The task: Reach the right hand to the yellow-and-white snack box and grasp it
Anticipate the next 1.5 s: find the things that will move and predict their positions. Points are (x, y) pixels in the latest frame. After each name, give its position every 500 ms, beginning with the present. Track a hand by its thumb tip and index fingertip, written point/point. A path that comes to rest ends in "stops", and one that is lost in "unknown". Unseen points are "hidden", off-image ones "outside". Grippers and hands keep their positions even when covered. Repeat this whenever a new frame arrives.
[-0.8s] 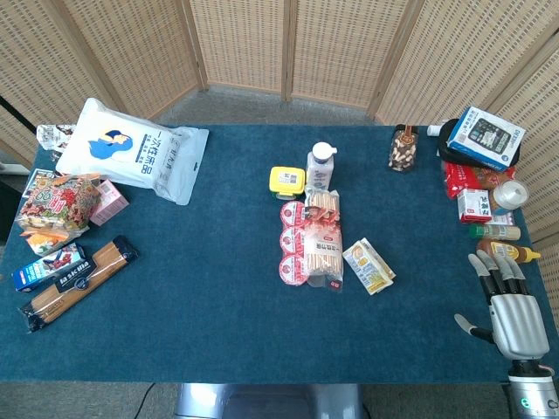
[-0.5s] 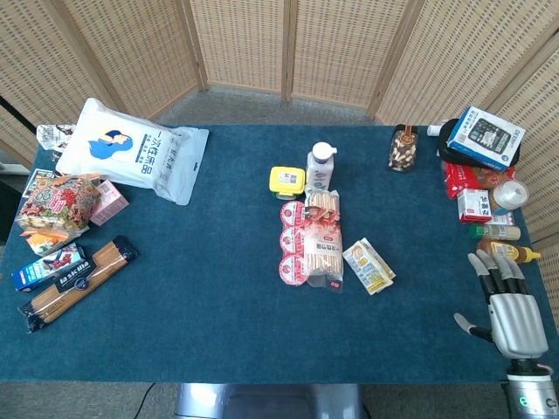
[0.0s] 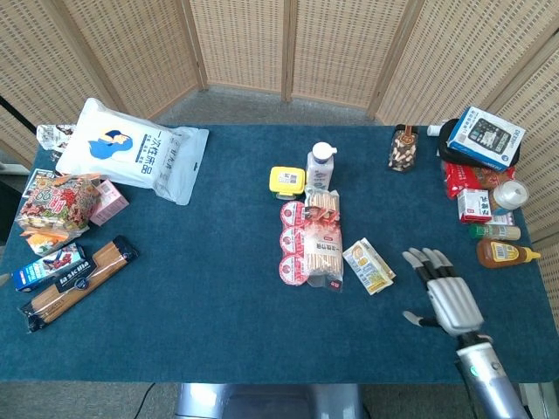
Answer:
right robot hand: (404, 313)/(404, 253) (377, 297)/(377, 239) (361, 284)/(362, 229) (363, 274)/(368, 237)

